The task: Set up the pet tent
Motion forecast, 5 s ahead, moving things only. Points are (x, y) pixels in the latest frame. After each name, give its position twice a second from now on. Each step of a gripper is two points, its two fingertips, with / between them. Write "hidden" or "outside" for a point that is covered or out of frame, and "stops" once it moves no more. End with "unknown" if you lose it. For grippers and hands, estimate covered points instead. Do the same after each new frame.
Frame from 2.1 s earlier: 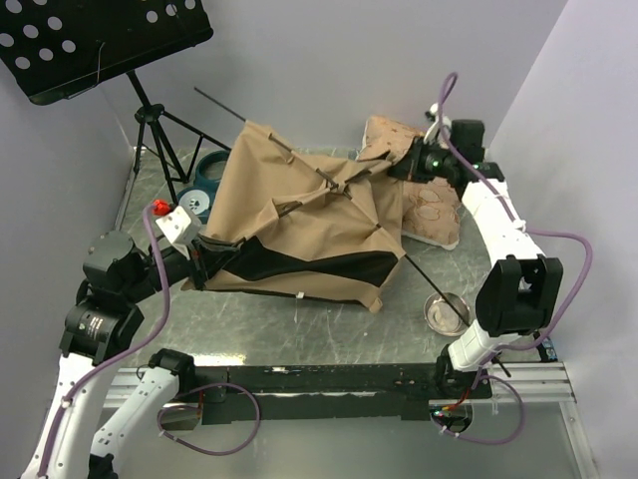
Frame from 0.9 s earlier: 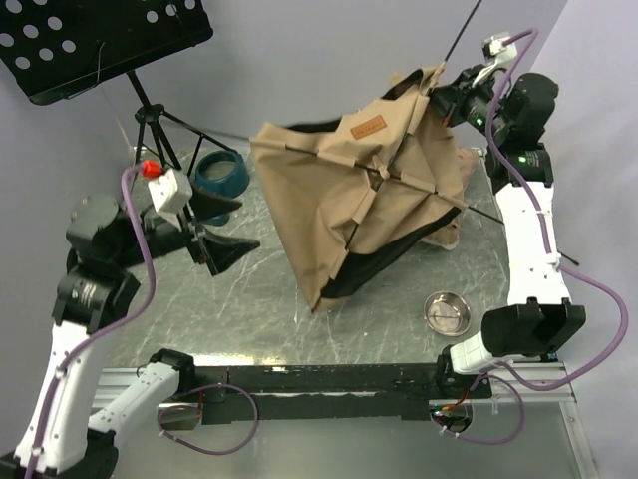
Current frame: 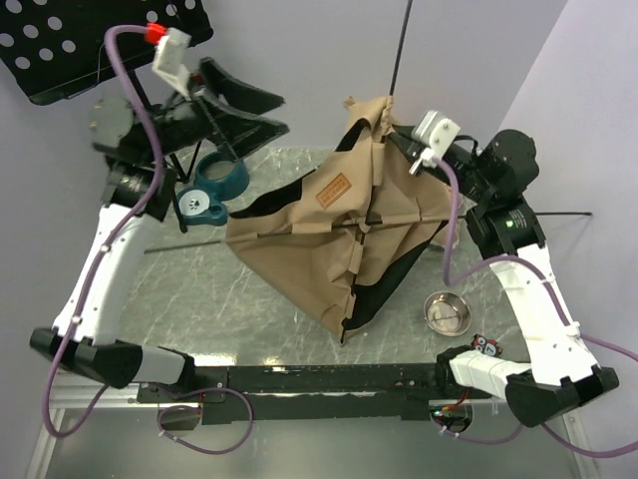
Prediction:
tan and black fabric pet tent with poles: (343, 224) (325, 234) (323, 238) (319, 214) (322, 205) (318, 225) (335, 202) (371, 146) (415, 103) (437, 90) (425, 93)
robot's left gripper: (284, 100)/(288, 124) (336, 126)/(339, 148) (345, 136)/(345, 136) (336, 109)/(336, 109) (330, 115)/(330, 115) (336, 136)/(336, 136) (333, 119)/(325, 143) (295, 90)/(296, 131) (295, 118)/(296, 151) (296, 124)/(297, 157) (277, 85)/(281, 131)
robot's right gripper: (381, 126)/(381, 126) (358, 143)/(358, 143) (351, 151)/(351, 151) (350, 192)/(372, 143) (383, 133)/(416, 78) (354, 157)/(354, 118) (361, 140)/(361, 140) (417, 57)/(417, 57) outside outside (465, 12)/(465, 12)

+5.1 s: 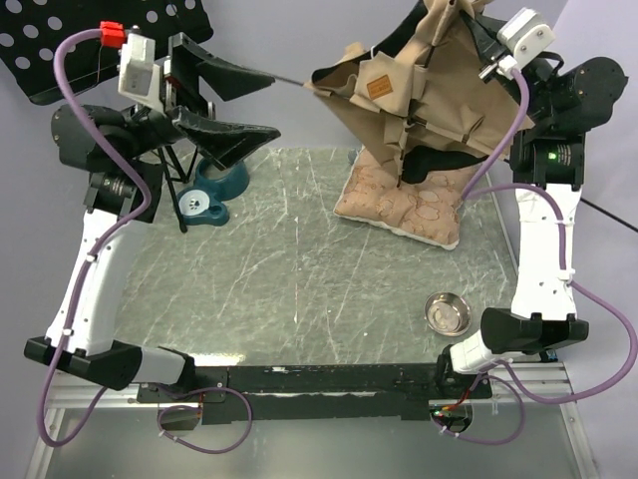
tan and black fabric pet tent with poles: (421, 94) (406, 108) (371, 145) (341, 186) (310, 228) (304, 237) (332, 146) (408, 140) (396, 198) (376, 213) (375, 222)
robot's left gripper: (271, 78)/(277, 126) (278, 21)/(284, 68) (292, 1)/(289, 82) outside/(313, 40) outside/(294, 17) (291, 18)/(291, 24) (267, 106)/(267, 106) (323, 130)/(323, 130) (364, 228)/(364, 228) (347, 245)/(347, 245) (338, 249)/(338, 249)
robot's right gripper: (463, 7)/(463, 7) (441, 16)/(441, 16) (382, 82)/(382, 82) (326, 145)/(326, 145) (315, 161)/(315, 161) (304, 180)/(304, 180) (305, 120)/(305, 120) (365, 118)/(365, 118) (348, 228)/(348, 228) (328, 249)/(328, 249) (336, 283)/(340, 240)

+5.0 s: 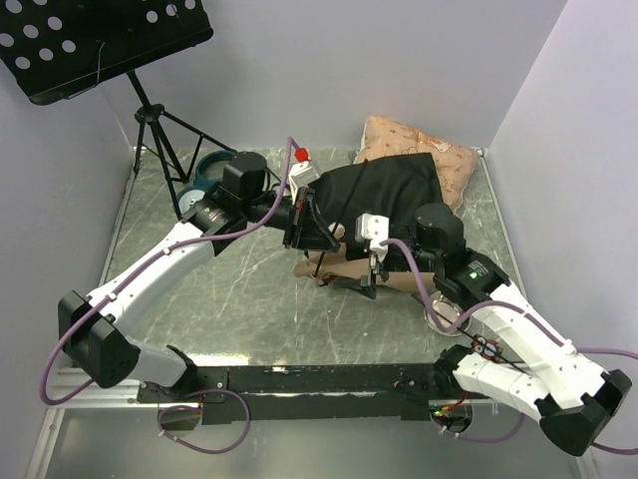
robot's left gripper: (339, 249)/(339, 249) (335, 252)/(335, 252) (337, 253)/(337, 253) (332, 239)/(334, 258) (337, 187)/(338, 207) (350, 184)/(351, 189) (354, 190)/(354, 191) (350, 194)/(350, 194) (349, 196)/(349, 196) stops
robot's right gripper: (335, 283)/(339, 241) (338, 224)/(352, 191) (346, 175)/(357, 168) (349, 163)/(349, 163) (346, 168)/(346, 168) (345, 174)/(345, 174) (345, 173)/(345, 173) (357, 186)/(368, 176) (354, 232)/(366, 220) (341, 251)/(346, 233) (337, 246)/(340, 235)

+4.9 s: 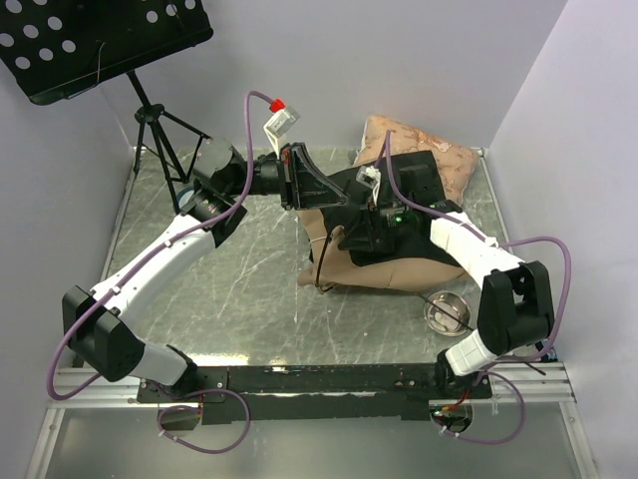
tan and black fabric pet tent with poles: (385, 225) (382, 225) (379, 221) (379, 217) (379, 214) (385, 206) stops
steel pet bowl: (448, 313) (448, 313) (448, 313) (448, 313) (448, 313) (445, 311) (447, 309) (454, 305) stops
robot's left gripper: (348, 198)/(348, 198) (345, 206)/(345, 206) (338, 218)/(338, 218) (332, 224)/(332, 224) (332, 227)/(332, 227) (343, 241)/(343, 241) (334, 233)/(334, 233) (322, 221)/(322, 221) (325, 226)/(325, 226) (330, 221)/(330, 221) (333, 219)/(333, 219)
robot's right gripper: (338, 246)/(341, 233) (336, 238)/(336, 238) (335, 228)/(335, 228) (336, 224)/(336, 224) (338, 220)/(338, 220) (335, 206)/(335, 206) (336, 204)/(336, 204) (337, 209)/(337, 209) (336, 209)/(336, 209) (335, 206)/(335, 206) (343, 210)/(343, 210)

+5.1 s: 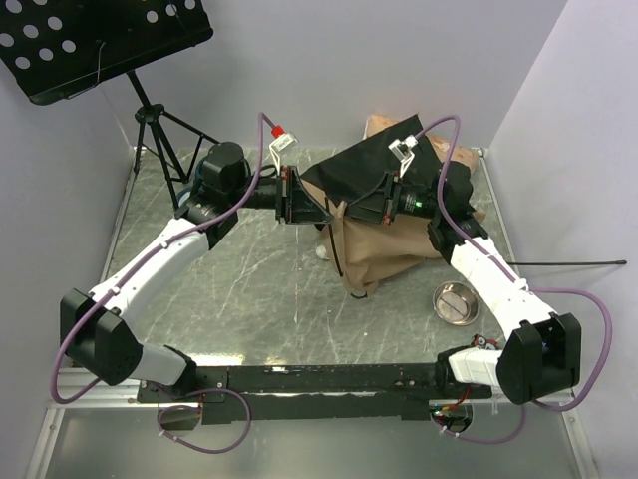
robot's left gripper: (333, 219)/(333, 219) (333, 218)/(333, 218) (334, 214)/(334, 214) (336, 208)/(336, 209) (343, 206)/(343, 207) (336, 206)/(336, 206) (337, 212)/(337, 213) (341, 219)/(341, 220) (341, 219)/(341, 220) (340, 216)/(340, 217) (334, 219)/(334, 220)
robot's right gripper: (343, 210)/(344, 209) (359, 210)/(365, 196) (332, 246)/(335, 230) (325, 234)/(325, 234) (324, 225)/(324, 225) (342, 223)/(346, 208) (343, 214)/(348, 185) (330, 228)/(330, 194) (330, 228)/(329, 218) (327, 216)/(327, 216) (330, 210)/(330, 210)

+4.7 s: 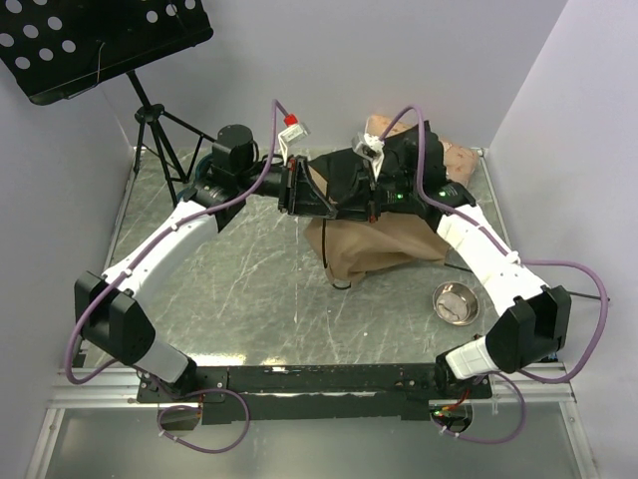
tan and black fabric pet tent with poles: (382, 208) (390, 201) (393, 196) (395, 193) (393, 195) (390, 199) (384, 200) (386, 200) stops
robot's left gripper: (337, 215)/(337, 216) (332, 220)/(332, 220) (332, 224)/(332, 225) (337, 197)/(337, 198) (342, 174)/(342, 174) (363, 170)/(363, 170) (369, 207)/(369, 208) (362, 228)/(362, 229) (356, 224)/(356, 225) stops
robot's right gripper: (326, 214)/(326, 214) (334, 204)/(334, 204) (335, 202)/(335, 202) (330, 202)/(330, 202) (325, 206)/(325, 206) (317, 203)/(317, 203) (330, 201)/(330, 201) (340, 207)/(340, 207) (345, 204)/(345, 204) (351, 201)/(351, 201) (351, 200)/(351, 200)

